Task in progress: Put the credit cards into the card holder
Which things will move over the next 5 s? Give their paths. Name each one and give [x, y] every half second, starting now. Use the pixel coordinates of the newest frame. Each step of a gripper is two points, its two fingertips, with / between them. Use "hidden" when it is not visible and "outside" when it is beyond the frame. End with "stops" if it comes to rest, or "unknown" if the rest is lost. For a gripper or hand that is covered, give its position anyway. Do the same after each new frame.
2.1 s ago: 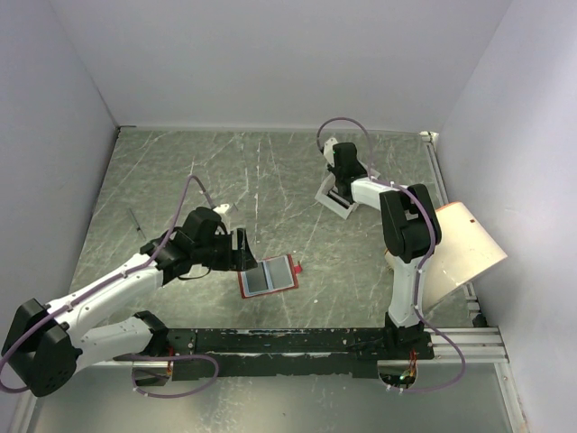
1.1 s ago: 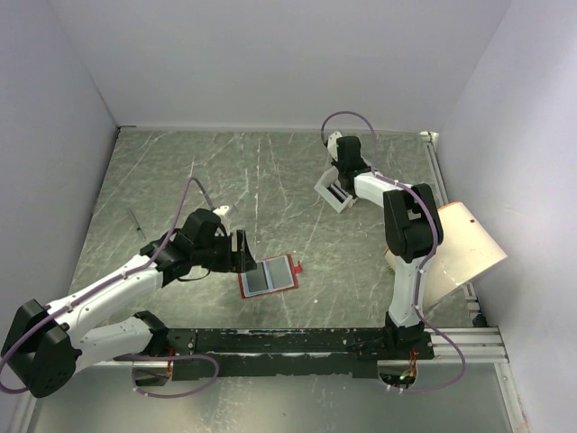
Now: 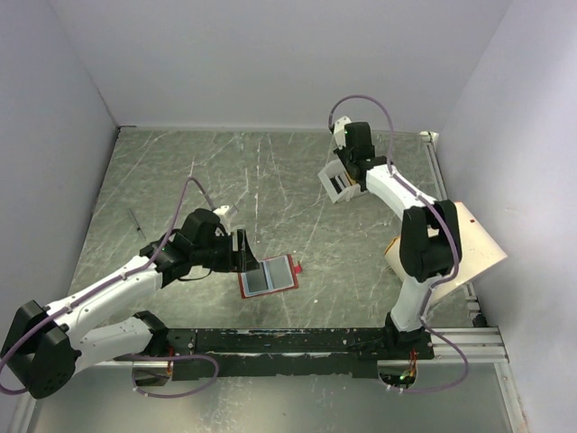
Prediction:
black credit card: hidden hidden [280, 221] [275, 230] [269, 240] [263, 253] [259, 276] [259, 280] [261, 279] stops
robot's left gripper: [240, 265]/[259, 265] [250, 261]/[263, 259] [254, 252]/[265, 248] [254, 248]/[263, 243] [261, 243]/[261, 243] [258, 255]/[258, 255] [253, 281]/[253, 281] [255, 281]/[255, 281] [257, 281]/[257, 281] stops
robot's right gripper: [355, 162]/[356, 162] [329, 165]/[330, 164] [284, 216]/[284, 216] [272, 233]/[273, 233] [271, 234]/[271, 234] [275, 238]/[285, 238] [281, 253]/[294, 251] [286, 269]/[296, 266] [290, 271]/[295, 269] stops

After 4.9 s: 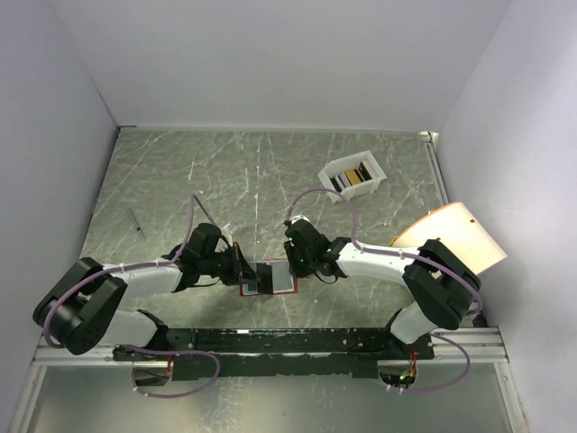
robot's left gripper: [260, 279]/[260, 279] [261, 278]/[261, 278] [261, 275]/[261, 275] [264, 274]/[264, 274] [265, 276]/[265, 276] [266, 279]/[267, 278] [257, 276]/[266, 272] [259, 275]/[268, 270] [268, 278]/[270, 277] [266, 275]/[273, 272] [256, 276]/[267, 272]

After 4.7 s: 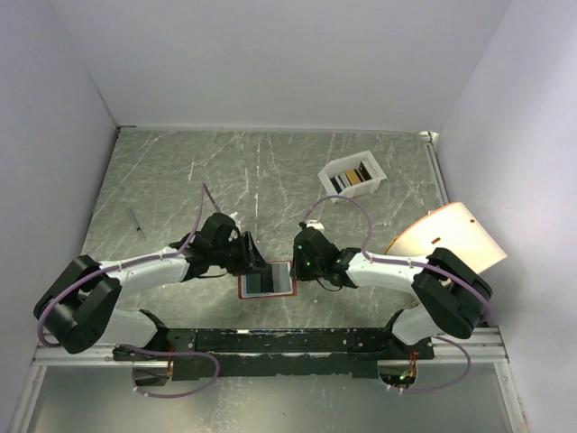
robot's left gripper: [260, 271]/[269, 267] [260, 275]/[270, 271] [266, 276]/[275, 272] [270, 277]/[279, 272] [265, 277]/[277, 273] [247, 275]/[264, 269] [243, 275]/[261, 269] [242, 275]/[260, 269] [250, 276]/[266, 270] [259, 270]/[273, 264] [246, 271]/[259, 266]
robot's right gripper: [290, 273]/[294, 273] [290, 273]/[294, 273] [290, 273]/[294, 273] [290, 273]/[294, 273] [291, 274]/[294, 273] [291, 274]/[294, 273] [291, 274]/[294, 273] [291, 274]/[294, 273] [290, 274]/[294, 273] [289, 273]/[293, 273] [292, 252]/[301, 251]

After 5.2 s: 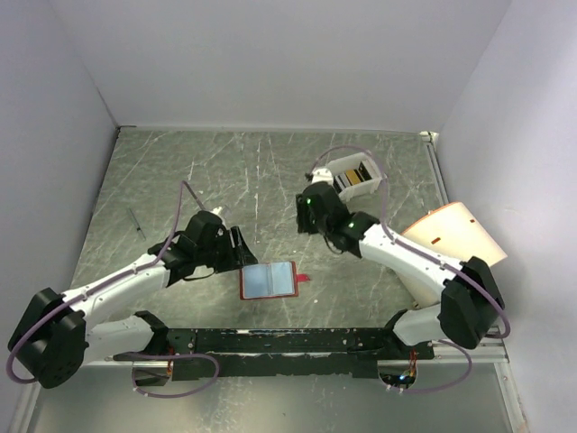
black credit card with chip: hidden hidden hidden hidden hidden hidden hidden hidden [324, 205] [299, 238] [284, 263]
robot's left gripper: [241, 265]/[256, 260] [236, 248]/[253, 247] [231, 248]/[249, 249] [231, 248]/[249, 250] [231, 248]/[249, 250] [231, 248]/[249, 250] [231, 249]/[249, 250] [237, 255]/[253, 255] [249, 271]/[251, 271] [247, 281]/[247, 281] [246, 290]/[246, 290]
robot's right gripper: [298, 219]/[311, 217] [343, 169]/[354, 167] [358, 166]/[369, 162] [363, 168]/[371, 164] [368, 171]/[373, 168] [370, 166]/[374, 164] [368, 164]/[369, 163] [361, 156]/[362, 156] [327, 197]/[328, 197] [303, 235]/[303, 235] [288, 259]/[288, 259]

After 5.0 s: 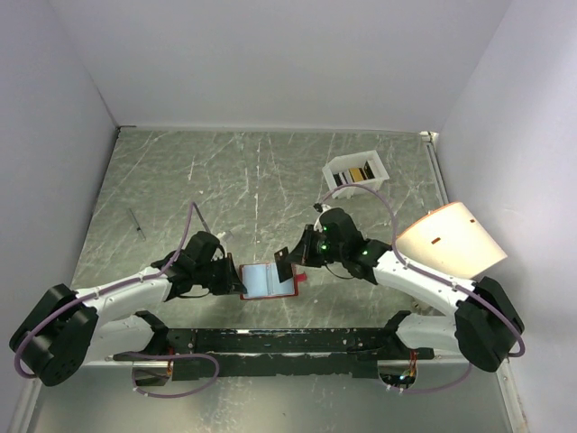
black credit card with chip: [283, 264] [278, 272] [276, 275] [274, 275] [273, 275] [272, 275] [270, 279] stops
robot's right gripper: [287, 259]/[288, 259] [281, 267]/[282, 267] [279, 270]/[280, 270] [278, 270]/[279, 270] [277, 269]/[277, 269] [275, 269]/[276, 269] [273, 274]/[274, 274] stops

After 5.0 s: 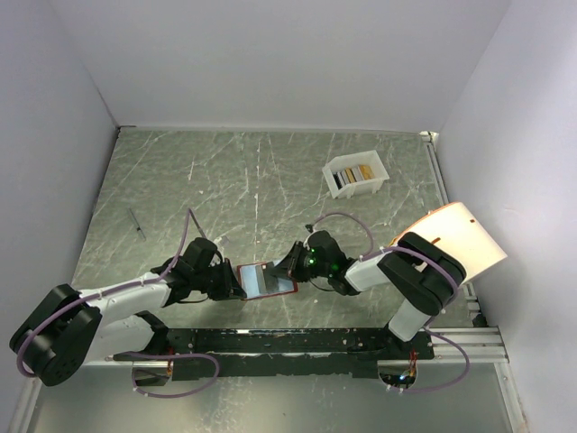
black credit card with chip: [266, 278] [267, 279] [263, 280] [259, 281] [256, 281] stops
robot's left gripper: [245, 295]/[245, 294] [244, 295]/[245, 294] [244, 295]/[245, 295] [244, 295]/[245, 295] [244, 295]/[245, 295] [243, 294]/[245, 294] [243, 294]/[245, 293] [243, 293]/[246, 292] [238, 260]/[258, 257] [231, 254]/[254, 254] [227, 253]/[252, 255]
robot's right gripper: [271, 272]/[272, 273] [270, 266]/[280, 270] [262, 271]/[273, 274] [257, 274]/[268, 276] [256, 277]/[265, 278] [257, 273]/[268, 273] [254, 271]/[264, 271] [254, 273]/[262, 272] [266, 218]/[277, 215] [327, 175]/[339, 173] [344, 168]/[354, 165]

